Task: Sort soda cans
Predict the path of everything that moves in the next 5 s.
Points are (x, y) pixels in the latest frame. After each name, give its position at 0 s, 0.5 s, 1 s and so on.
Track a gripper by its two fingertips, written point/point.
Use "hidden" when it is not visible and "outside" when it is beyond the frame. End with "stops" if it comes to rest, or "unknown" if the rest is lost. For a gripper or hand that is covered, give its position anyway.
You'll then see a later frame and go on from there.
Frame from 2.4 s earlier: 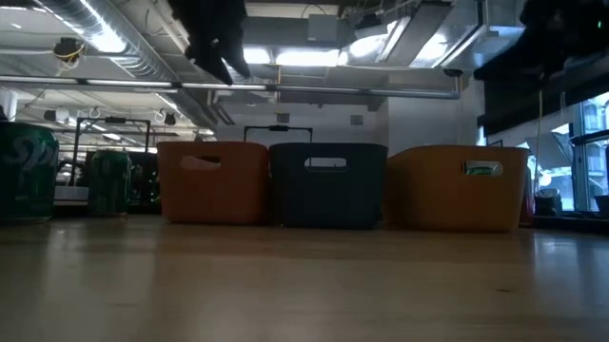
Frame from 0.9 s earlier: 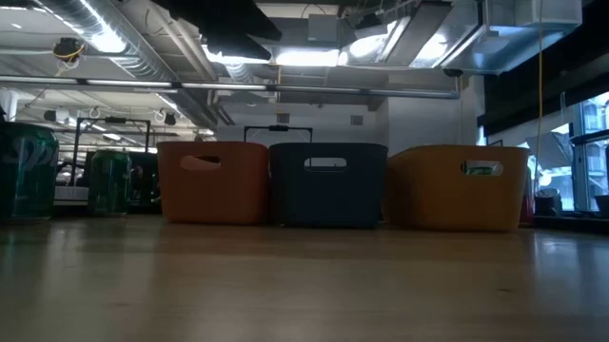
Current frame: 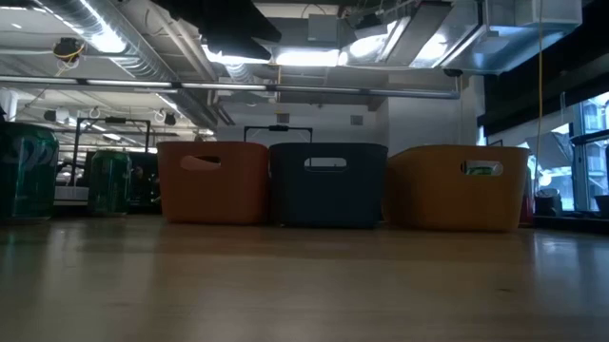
blue and white can: hidden hidden hidden hidden (598, 133) (465, 104) (338, 81) (293, 78) (285, 78) hidden hidden
robot's left gripper: (271, 56)/(279, 39) (269, 60)/(277, 44) (267, 63)/(275, 47) (267, 63)/(275, 47) (267, 64)/(275, 47) (251, 85)/(258, 71) (249, 89)/(259, 76) (253, 98)/(266, 87) (224, 92)/(238, 81) (205, 58)/(219, 38) (207, 67)/(222, 50)
robot's right gripper: outside outside outside outside outside (451, 60)/(458, 84) (327, 43)/(334, 61) (297, 42)/(303, 58) (270, 67)/(283, 76) (254, 114)/(270, 119) (253, 152)/(269, 155)

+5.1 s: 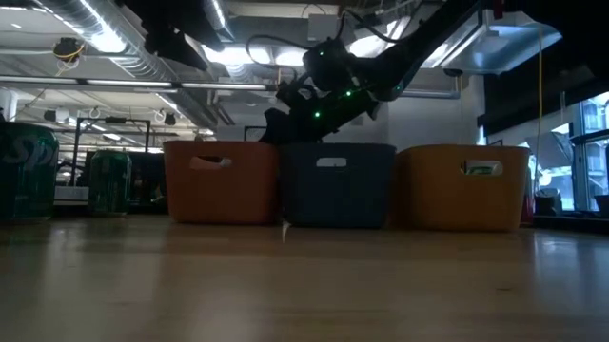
robot's left gripper: (208, 68)/(222, 52) (208, 70)/(223, 54) (203, 75)/(217, 60) (198, 77)/(195, 50) (110, 52)/(79, 5) outside outside outside outside outside outside
robot's right gripper: (253, 155)/(269, 157) (255, 157)/(276, 158) (254, 138)/(275, 142) (253, 62)/(266, 74) (257, 68)/(266, 79) (272, 75)/(281, 97) (254, 55)/(271, 82) (262, 71)/(283, 101) stops

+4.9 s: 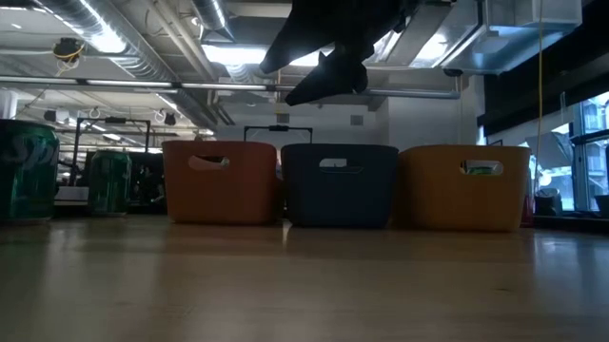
blue and white can: hidden hidden hidden (52, 91) (171, 87) (212, 108) (215, 128) (206, 119) (211, 94) (222, 78) (230, 73)
robot's left gripper: outside outside outside (70, 91)/(35, 63) (181, 80)/(191, 69) (195, 101)/(209, 97) (200, 133)/(210, 133) (186, 121)/(194, 120) (194, 92)/(196, 82) (209, 84)/(210, 72) (221, 69)/(224, 55)
robot's right gripper: (263, 70)/(288, 102) (266, 74)/(290, 104) (311, 115)/(319, 126) (340, 57)/(341, 82) (370, 90)/(364, 98) (376, 74)/(372, 91) (377, 107)/(380, 122) (356, 92)/(363, 111) (285, 38)/(303, 56) (267, 66)/(268, 68) (260, 82)/(261, 83)

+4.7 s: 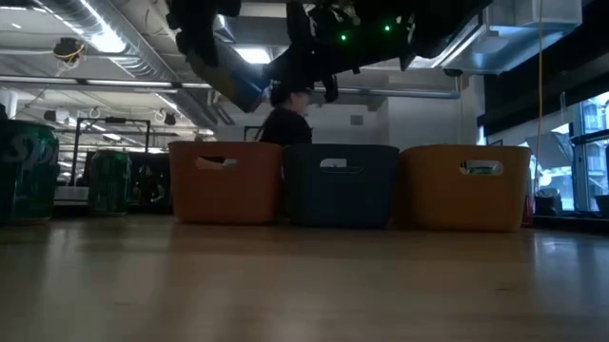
blue and white can: (226, 74) (232, 72) (238, 70) (224, 118) (220, 157) hidden hidden hidden hidden hidden hidden
robot's left gripper: (215, 77)/(216, 65) (228, 66)/(232, 52) (238, 68)/(244, 54) (223, 116)/(236, 113) (216, 153)/(232, 152) (211, 168)/(227, 168) (212, 167)/(231, 167) (220, 114)/(238, 106) (232, 65)/(241, 39) (239, 56)/(245, 25) (239, 56)/(246, 26)
robot's right gripper: (264, 74)/(266, 77) (256, 91)/(257, 91) (257, 91)/(258, 92) (311, 58)/(311, 58) (353, 47)/(353, 47) (355, 49)/(356, 49) (354, 56)/(354, 57) (354, 53)/(354, 54) (346, 16)/(347, 20) outside/(535, 25) outside

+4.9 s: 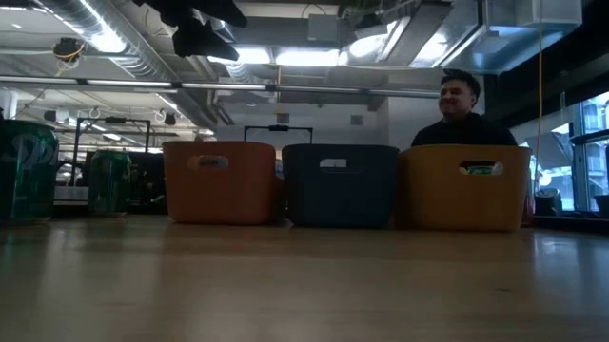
red and white can: hidden hidden hidden hidden hidden hidden hidden (477, 87) (368, 86) (355, 130) (356, 171)
robot's left gripper: (239, 56)/(245, 26) (243, 58)/(250, 28) (244, 61)/(250, 32) (244, 61)/(250, 32) (244, 61)/(250, 33) (244, 61)/(250, 33) (243, 62)/(249, 34) (245, 60)/(250, 33) (245, 60)/(249, 34) (244, 62)/(248, 36) (244, 67)/(249, 43)
robot's right gripper: outside outside outside outside outside outside outside (461, 49)/(465, 82) (364, 59)/(376, 74) (354, 126)/(368, 132) (354, 167)/(371, 169)

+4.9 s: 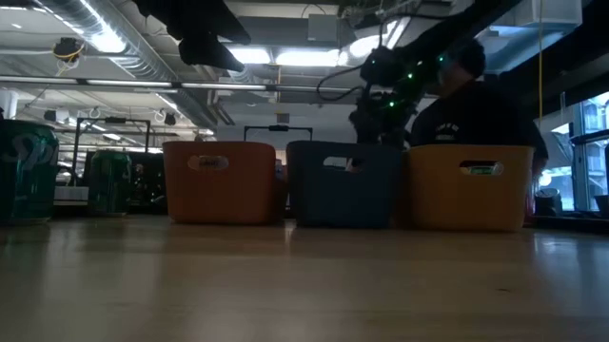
robot's right gripper: (354, 163)/(371, 167) (355, 172)/(372, 174) (349, 154)/(368, 156) (354, 170)/(372, 171) (348, 173)/(370, 174) (366, 132)/(387, 136) (447, 113)/(471, 107) (484, 142)/(508, 132) (487, 153)/(509, 141) (493, 172)/(514, 156) (496, 179)/(517, 164)

